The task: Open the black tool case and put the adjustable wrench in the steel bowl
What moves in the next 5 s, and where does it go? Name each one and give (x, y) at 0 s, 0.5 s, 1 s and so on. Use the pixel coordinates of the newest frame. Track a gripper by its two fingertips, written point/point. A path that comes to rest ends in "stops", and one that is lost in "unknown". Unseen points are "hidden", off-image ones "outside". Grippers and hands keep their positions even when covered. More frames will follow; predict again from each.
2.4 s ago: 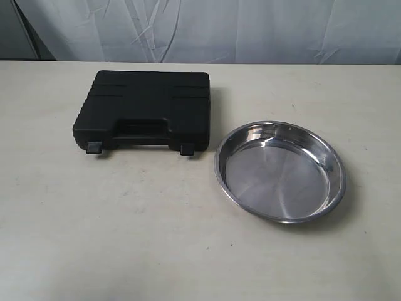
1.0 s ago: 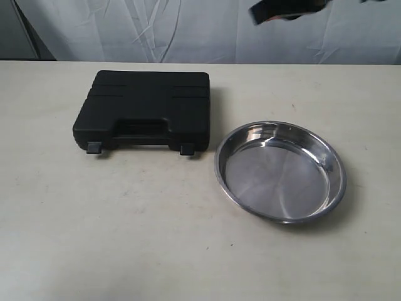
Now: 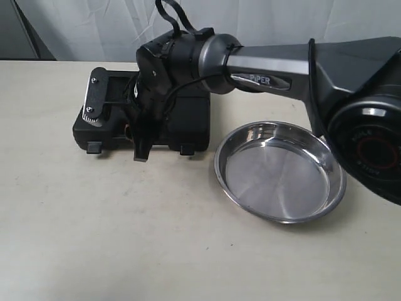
black tool case: (144, 111) (144, 111) (144, 111) (144, 111) (144, 111) (144, 112) (145, 116) (145, 117) (145, 117) (146, 118) (148, 120)
robot's right gripper: (137, 143)/(141, 118) (140, 151)/(142, 127) (141, 146)/(143, 122) (142, 151)/(144, 127) (143, 144)/(144, 134) (144, 144)/(145, 134) (139, 147)/(141, 137) (141, 152)/(143, 143) (140, 150)/(142, 141) (139, 147)/(141, 138) (142, 151)/(144, 142)

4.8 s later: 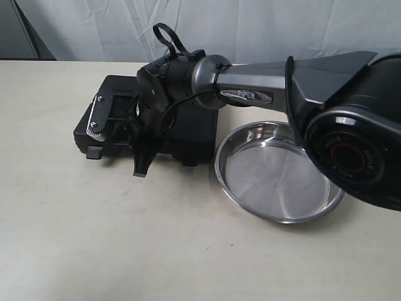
black tool case: (148, 119) (148, 120) (148, 119) (148, 117) (147, 115) (146, 121) (143, 119) (142, 122) (143, 124) (146, 119) (148, 110)
adjustable wrench with black handle: hidden hidden hidden hidden hidden hidden hidden (158, 132) (159, 138) stops
robot's right gripper: (142, 150)/(144, 141) (142, 157)/(145, 143) (143, 157)/(146, 143) (144, 155)/(145, 146) (138, 141)/(140, 132) (136, 155)/(139, 145) (127, 123)/(129, 113) (125, 98)/(127, 89) (127, 89)/(128, 81) (130, 70)/(130, 61) (151, 39)/(152, 31)

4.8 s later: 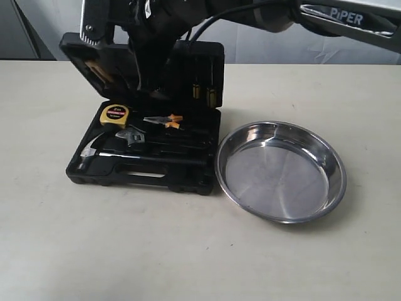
black tool case: (147, 114) (150, 106) (153, 98) (155, 95) (155, 93) (157, 98) (159, 107) (162, 117) stops
adjustable wrench with black handle: (160, 141) (161, 138) (163, 136) stops
robot's right gripper: (138, 52)/(139, 44) (154, 29)/(156, 21) (149, 25)/(149, 24) (147, 27)/(147, 25) (145, 46)/(152, 19) (157, 44)/(162, 17) (193, 76)/(204, 54) (179, 63)/(180, 63) (170, 119)/(170, 119) (143, 89)/(143, 89) (165, 127)/(165, 127)

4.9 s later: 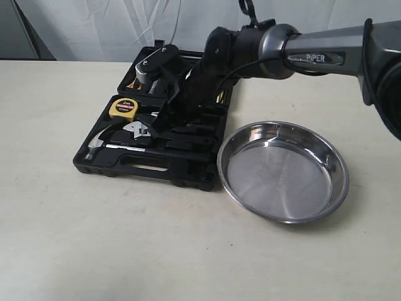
robot's right gripper: (166, 122)/(166, 122) (194, 104)/(194, 104) (142, 121)/(142, 121) (177, 118)/(177, 118) (158, 109)/(158, 109) (154, 103)/(154, 102) (155, 137)/(166, 121) (157, 136)/(167, 119) (158, 137)/(167, 119) (163, 144)/(171, 126) (162, 142)/(169, 124)

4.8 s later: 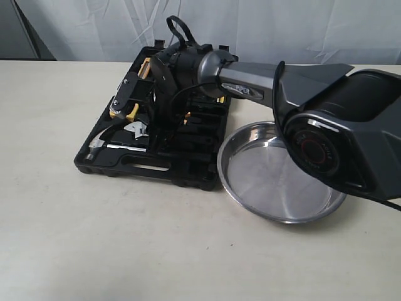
adjustable wrench with black handle: (166, 135) (166, 134) (166, 133) (164, 132) (162, 130) (161, 125) (160, 120) (165, 119) (217, 127) (280, 157) (280, 163)
robot's right gripper: (162, 142)/(169, 124) (164, 143)/(168, 132) (162, 142)/(166, 131) (159, 140)/(163, 130) (154, 134)/(159, 124) (149, 134)/(154, 124) (145, 121)/(151, 111) (151, 120)/(158, 111) (200, 127)/(208, 116) (265, 151)/(275, 143) (266, 164)/(275, 155)

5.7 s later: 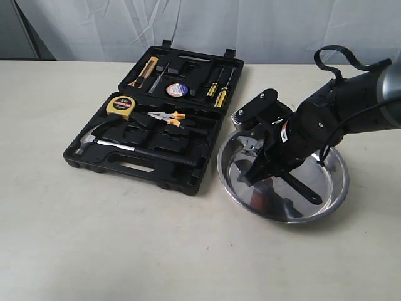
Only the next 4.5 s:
adjustable wrench with black handle: (279, 171) (279, 171) (279, 181) stops
robot's right gripper: (265, 167)/(274, 158) (265, 167)/(274, 158) (259, 169)/(277, 153) (249, 139)/(269, 125) (253, 133)/(254, 133) (264, 127)/(265, 127) (262, 115)/(262, 115) (363, 24)/(363, 24) outside outside

